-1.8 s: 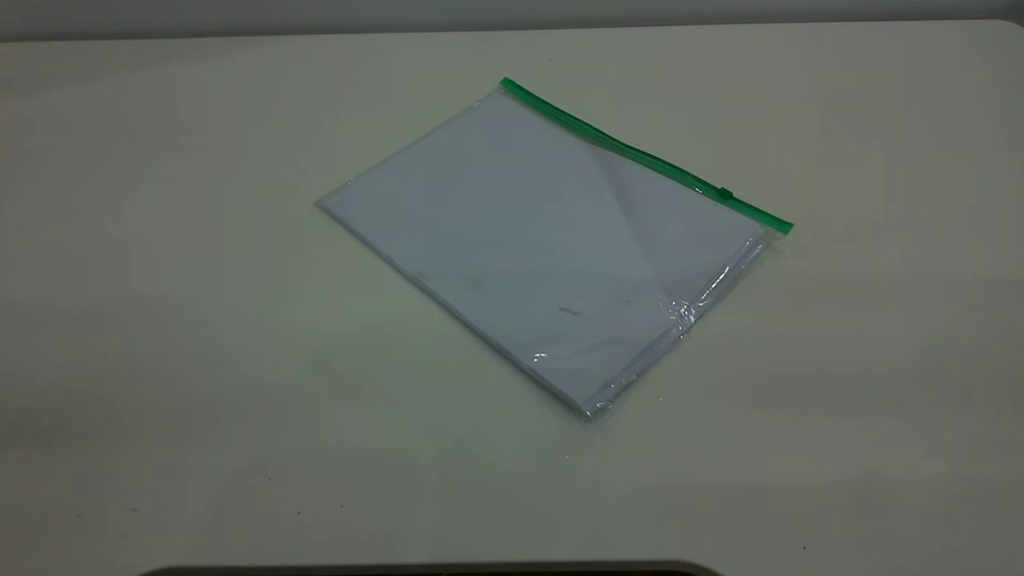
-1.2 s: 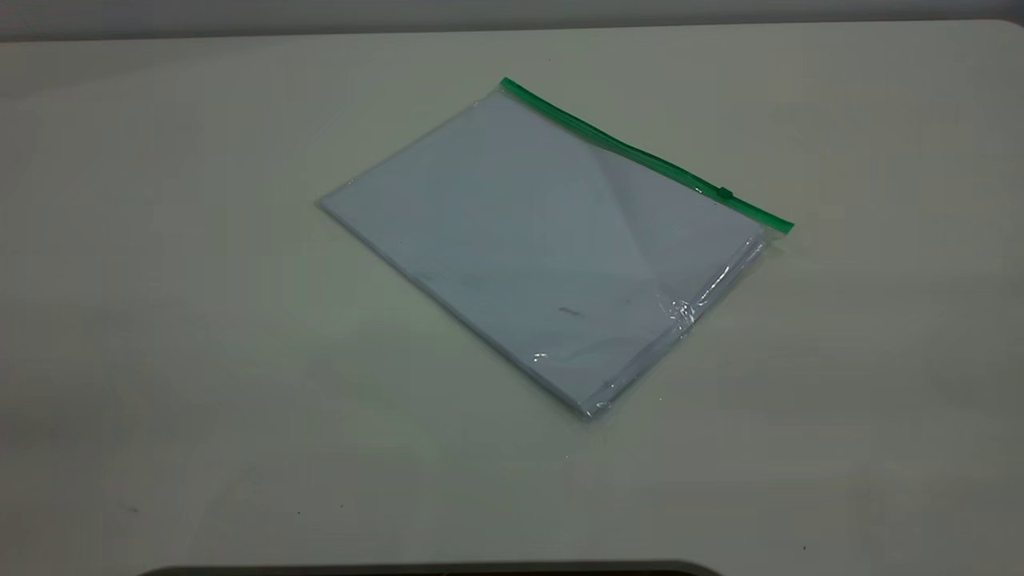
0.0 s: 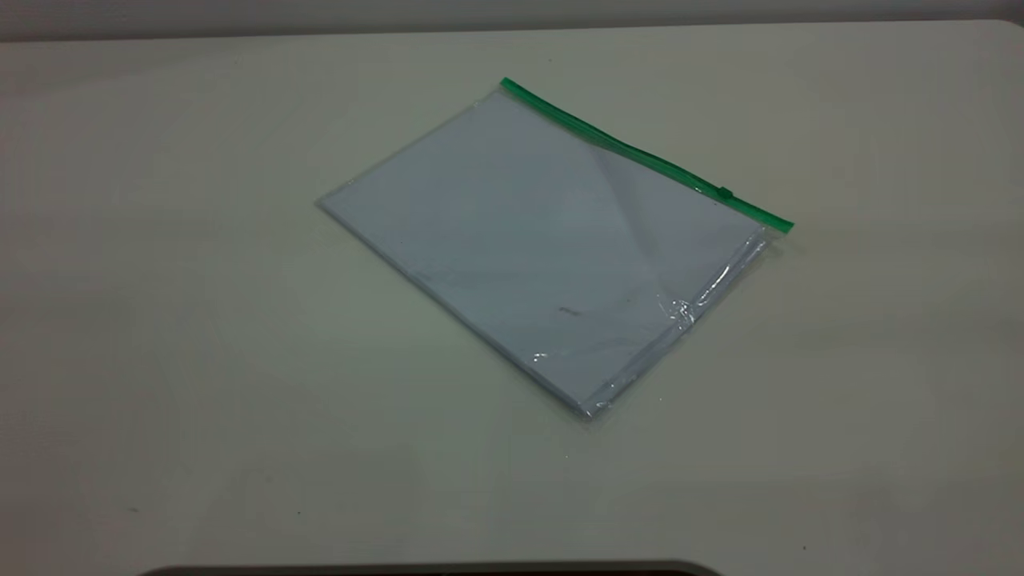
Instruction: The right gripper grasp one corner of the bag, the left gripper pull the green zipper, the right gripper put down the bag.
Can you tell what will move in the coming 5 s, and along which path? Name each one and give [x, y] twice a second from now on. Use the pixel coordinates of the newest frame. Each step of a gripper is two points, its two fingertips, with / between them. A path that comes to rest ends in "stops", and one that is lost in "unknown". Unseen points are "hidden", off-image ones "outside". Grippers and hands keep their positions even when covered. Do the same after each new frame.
robot's right gripper: outside outside [1006, 94]/outside [849, 140]/[912, 156] [757, 194]/[804, 214] [742, 226]/[787, 243] [747, 228]/[793, 243] [756, 225]/[802, 235] [730, 214]/[762, 233] [706, 219]/[715, 224] [713, 188]/[715, 189]

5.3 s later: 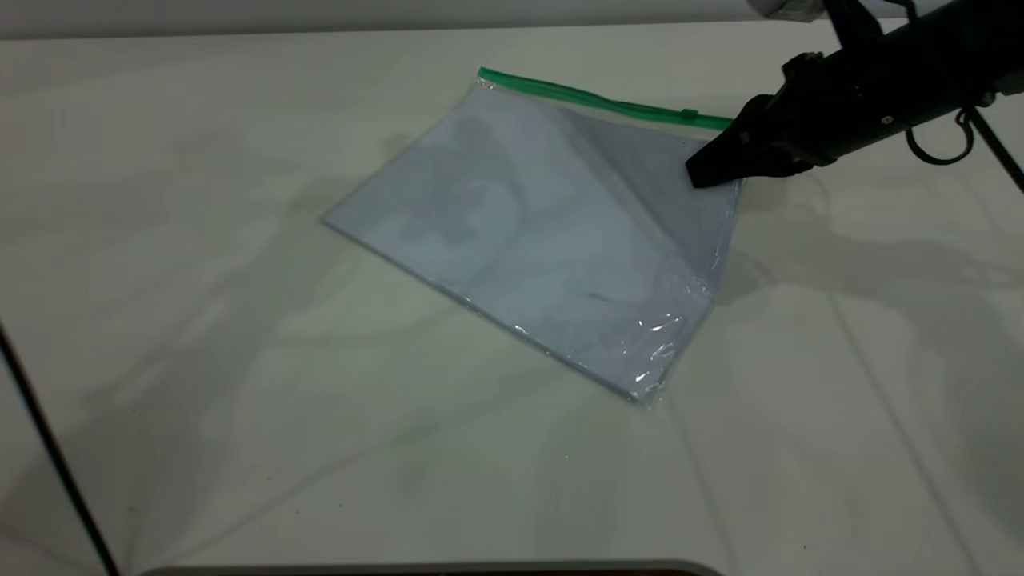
clear plastic bag with green zipper: [558, 219] [536, 238] [517, 231] [505, 227] [504, 227] [503, 226] [514, 223] [533, 218] [549, 215] [556, 218] [573, 241]
robot's left gripper: outside outside/[530, 38] [603, 49]/[593, 94] [617, 76]/[607, 121] [639, 71]/[636, 87] [618, 72]/[617, 78] [532, 80]/[531, 86] [461, 70]/[460, 75] [395, 88]/[394, 93] [350, 99]/[348, 104] [362, 88]/[356, 109]
robot's right gripper: [697, 174]/[699, 173] [674, 195]/[676, 194] [653, 166]/[655, 165] [631, 139]/[633, 138] [632, 139]/[633, 137] [629, 135]/[631, 134] [640, 122]/[642, 121] [696, 92]/[698, 92] [696, 92]/[698, 92] [698, 94]/[700, 94] [707, 95]/[709, 95]

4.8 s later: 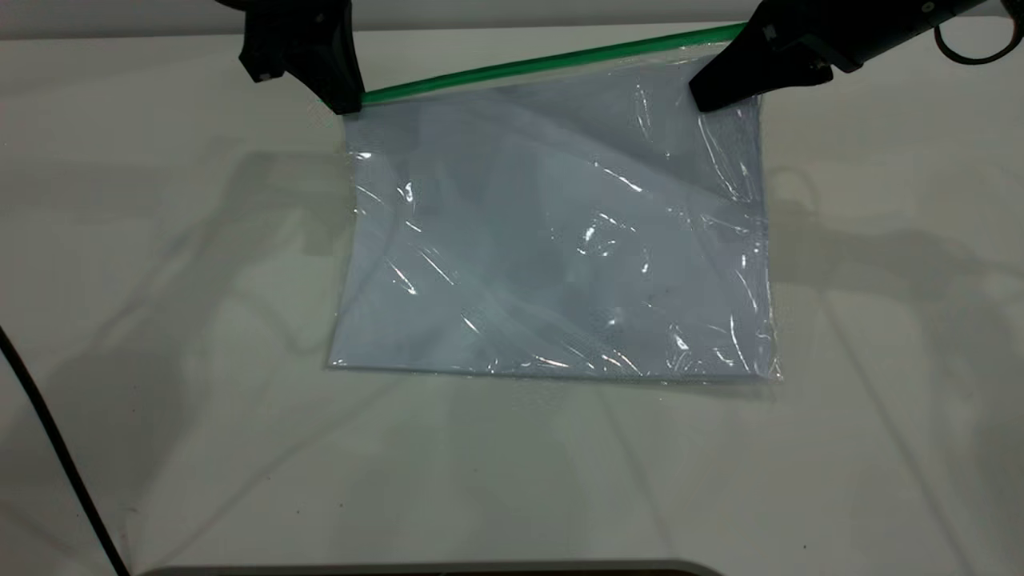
clear plastic bag with green zipper: [560, 219] [586, 264] stops
robot's left gripper: [351, 98]/[349, 106] [382, 72]/[375, 108] outside outside outside outside stops
robot's right gripper: [701, 94]/[703, 93] [700, 92]/[718, 90] outside outside outside outside outside outside stops

